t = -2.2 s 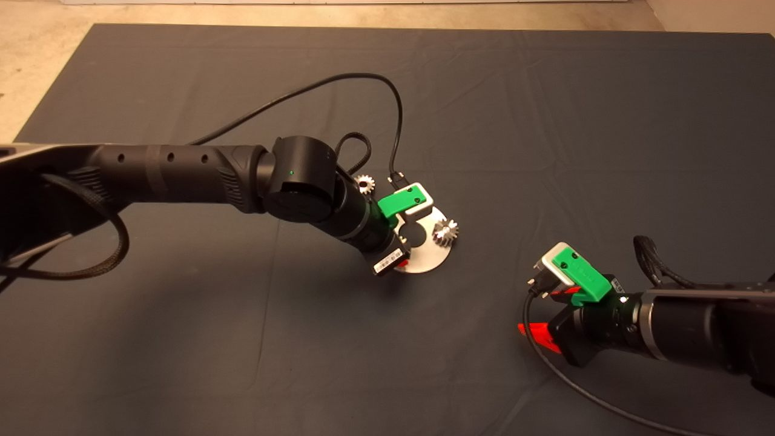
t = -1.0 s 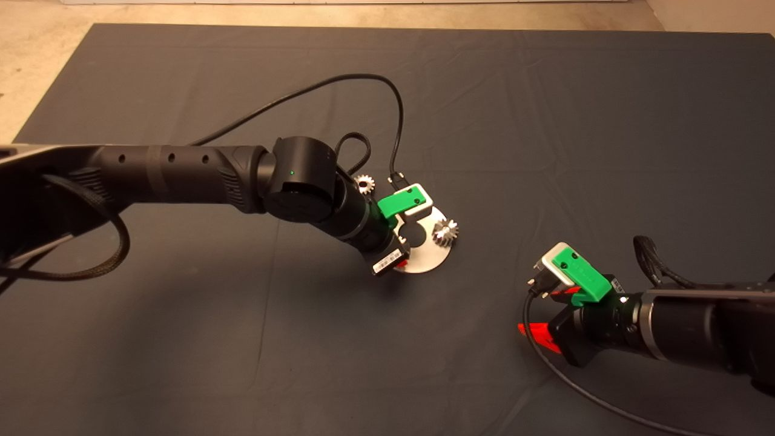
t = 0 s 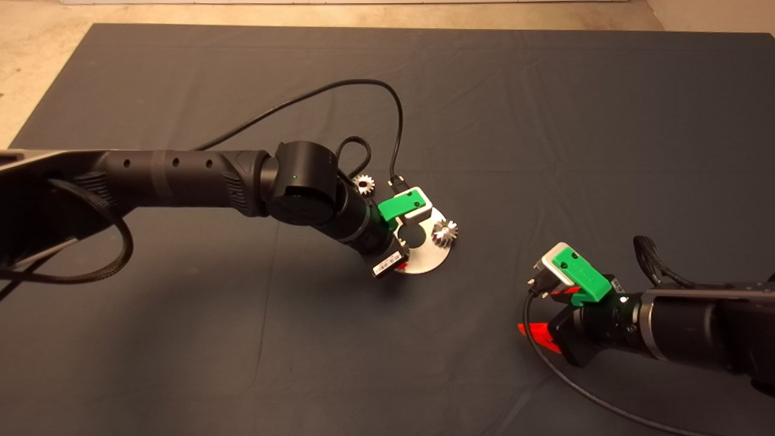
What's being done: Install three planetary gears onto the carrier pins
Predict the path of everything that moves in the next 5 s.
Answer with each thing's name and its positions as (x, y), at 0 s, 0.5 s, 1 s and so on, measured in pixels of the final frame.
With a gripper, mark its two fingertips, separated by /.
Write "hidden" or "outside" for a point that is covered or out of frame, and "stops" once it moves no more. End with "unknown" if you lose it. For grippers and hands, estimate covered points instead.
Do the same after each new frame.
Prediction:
robot's left gripper: (392, 251)/(399, 262) (392, 251)/(399, 262) (392, 251)/(399, 262) (390, 249)/(400, 265) (388, 249)/(401, 271) (377, 248)/(393, 273) (362, 225)/(380, 254) (337, 202)/(354, 230) (342, 195)/(358, 221) (362, 185)/(377, 211) (361, 182)/(376, 207)
robot's right gripper: (522, 327)/(550, 302) (522, 327)/(550, 302) (522, 327)/(550, 302) (522, 327)/(550, 302) (522, 327)/(550, 302) (522, 327)/(551, 302) (520, 328)/(548, 302) (512, 331)/(539, 303) stops

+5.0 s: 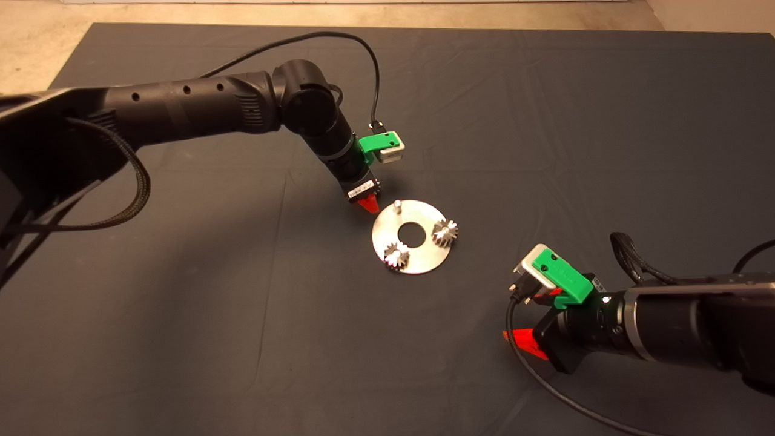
robot's right gripper: (507, 334)/(534, 305) (508, 335)/(534, 306) (509, 335)/(535, 306) (509, 333)/(535, 304) (510, 333)/(536, 304) (511, 334)/(537, 305) (512, 333)/(538, 305) (512, 334)/(538, 305) (512, 333)/(538, 305) (513, 329)/(540, 300) (533, 310)/(562, 284)

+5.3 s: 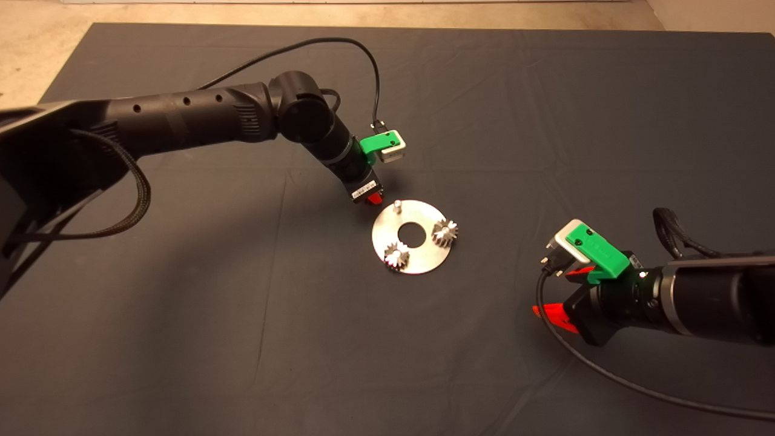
small silver gear: (373, 193) (368, 193) (360, 188) (365, 181) (372, 180) (384, 186) (397, 192) (399, 192) (401, 192) (402, 194) (403, 200)
robot's left gripper: (373, 189)/(378, 197) (369, 190)/(373, 198) (361, 185)/(365, 192) (368, 177)/(372, 184) (372, 173)/(376, 180) (387, 185)/(392, 193) (401, 191)/(406, 198) (400, 188)/(405, 196) (399, 184)/(403, 192) (404, 193)/(408, 201) (403, 196)/(408, 204)

